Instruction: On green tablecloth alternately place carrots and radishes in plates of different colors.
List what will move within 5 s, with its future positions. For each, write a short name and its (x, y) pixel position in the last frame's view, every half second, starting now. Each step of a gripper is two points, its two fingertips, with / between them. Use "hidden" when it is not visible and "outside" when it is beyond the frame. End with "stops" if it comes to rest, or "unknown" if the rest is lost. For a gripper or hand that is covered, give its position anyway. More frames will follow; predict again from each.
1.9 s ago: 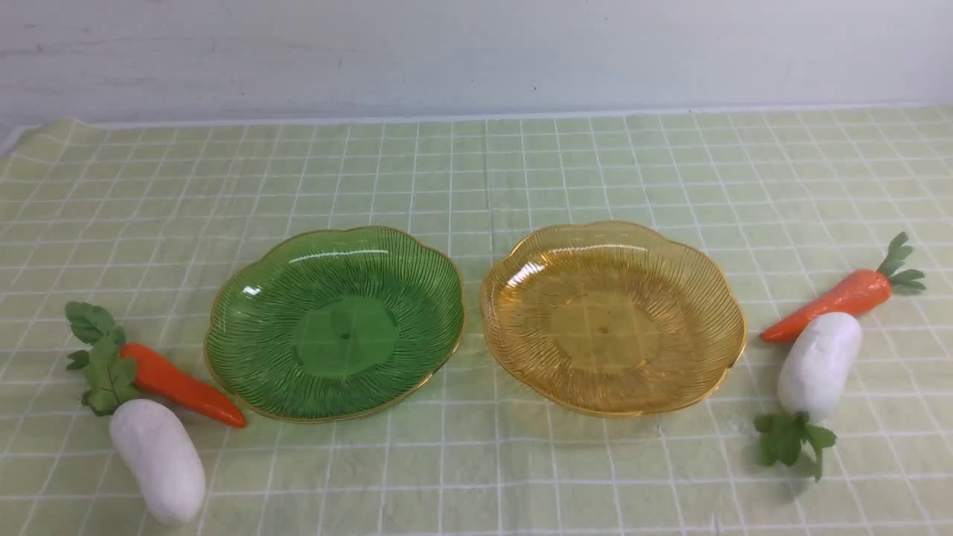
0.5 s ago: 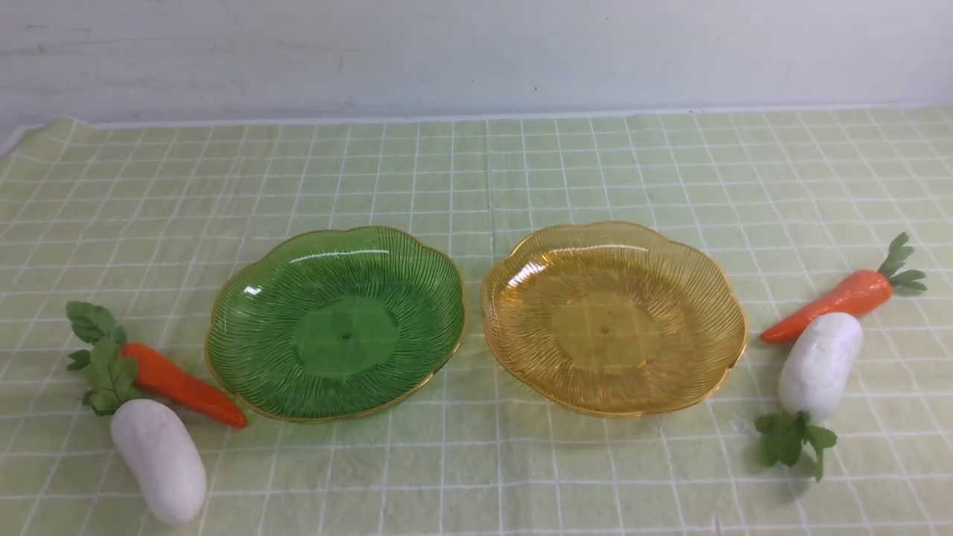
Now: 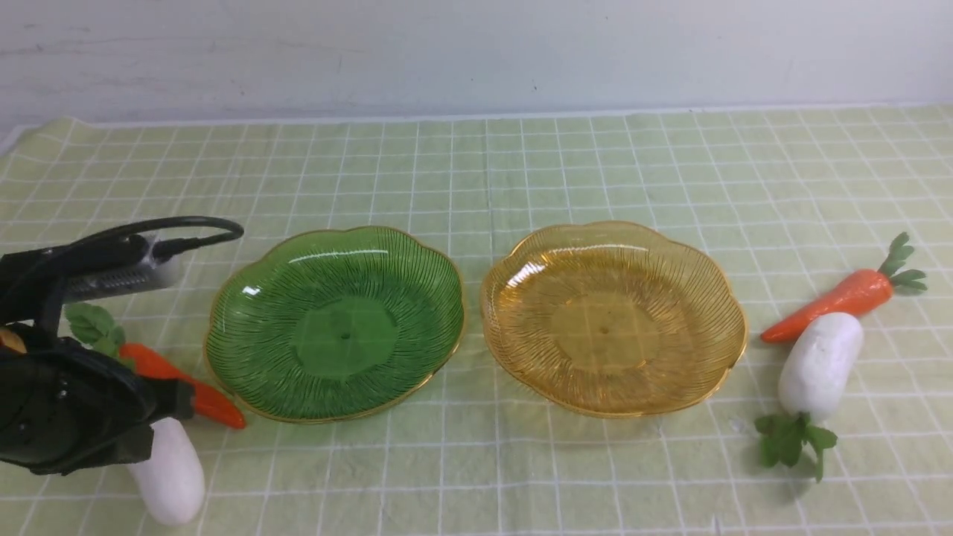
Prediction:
white radish with leaves: (147, 441) (147, 441) (147, 441) (116, 439) (205, 314) (284, 319) (305, 326) (291, 319) (304, 329) (292, 326) (302, 328)
white radish with leaves: (815, 383) (815, 383) (815, 383) (815, 383) (815, 383) (835, 386) (721, 280) (467, 260) (387, 310) (360, 301) (398, 307)
orange carrot with leaves: (155, 371) (155, 371) (155, 371) (155, 371) (155, 371) (155, 371) (155, 371) (155, 371) (155, 371) (155, 371) (128, 387)
robot's left gripper: (143, 443)/(143, 443) (128, 411)/(134, 410) (111, 452)/(193, 428) (107, 502)/(166, 485) (204, 317)/(256, 315) (260, 327)/(309, 327) (257, 271)/(279, 272) (128, 346)/(129, 346) (98, 361)/(123, 348) (113, 383)/(169, 345) (121, 396)/(151, 379)
robot's right gripper: outside outside (919, 403)/(919, 403) (921, 410)/(926, 410) (830, 355)/(885, 364) (802, 376)/(858, 384) (749, 281)/(804, 289) (431, 260)/(477, 261) (370, 271)/(428, 275) (483, 210)/(529, 195) (651, 107)/(690, 97)

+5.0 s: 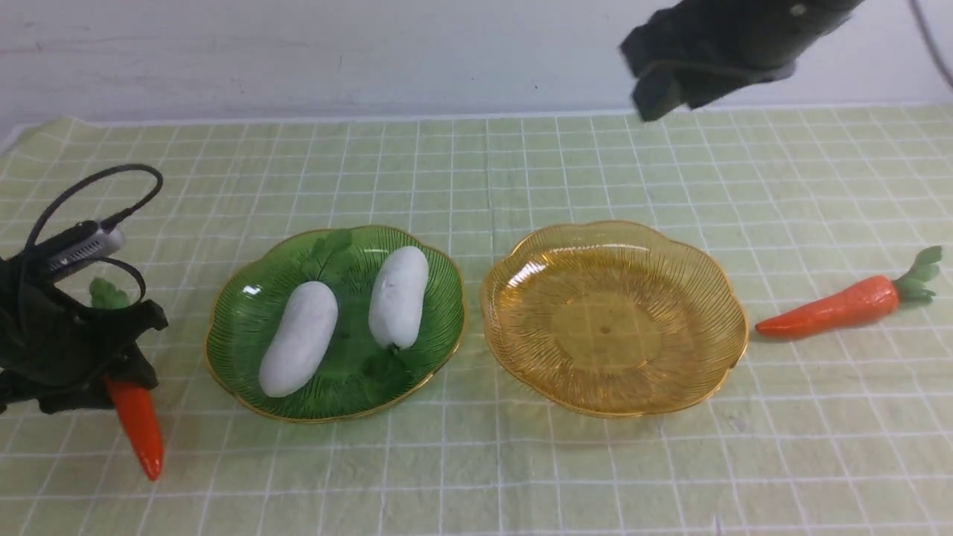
orange carrot with leaves: (128, 387) (324, 186) (545, 267) (593, 320) stops
orange carrot with leaves: (852, 302) (852, 302) (854, 302) (862, 298) (862, 278) (654, 274) (624, 313) stops
robot's left gripper: (121, 396)/(151, 379) (362, 157)/(393, 154) (528, 267)/(561, 271) (519, 275)/(570, 282) (438, 194)/(438, 194) (305, 263)/(305, 263) (268, 293)/(268, 293) (276, 275)/(276, 275) (268, 302)/(268, 302) (175, 392)/(175, 392) (168, 397)/(168, 397)
robot's right gripper: (651, 107)/(690, 97) (948, 235)/outside (859, 288)/(924, 316) (832, 293)/(888, 327) (841, 274)/(872, 285) (636, 264)/(670, 265) (717, 176)/(735, 172) outside outside outside outside

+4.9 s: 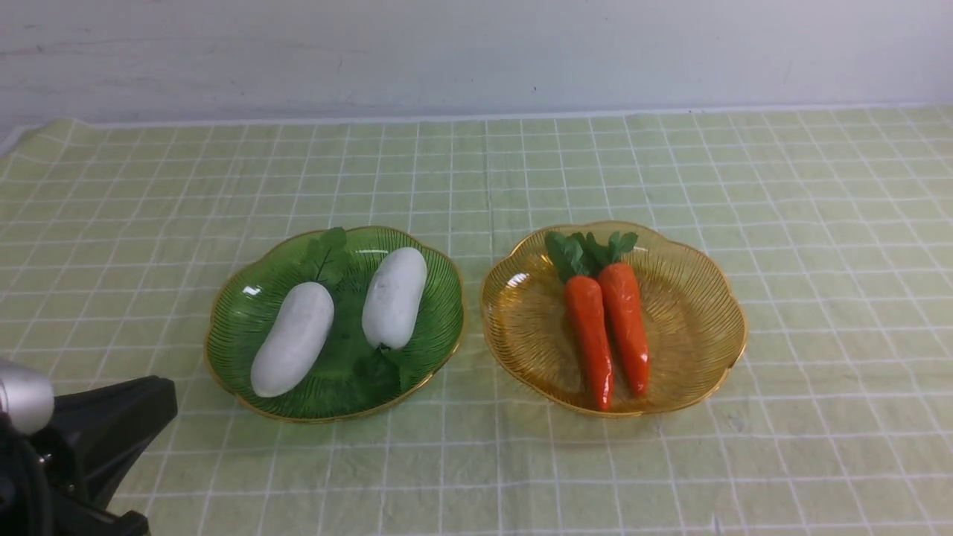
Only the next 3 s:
robot's left gripper: (173, 398)/(173, 398) (78, 498)/(78, 498) outside stops

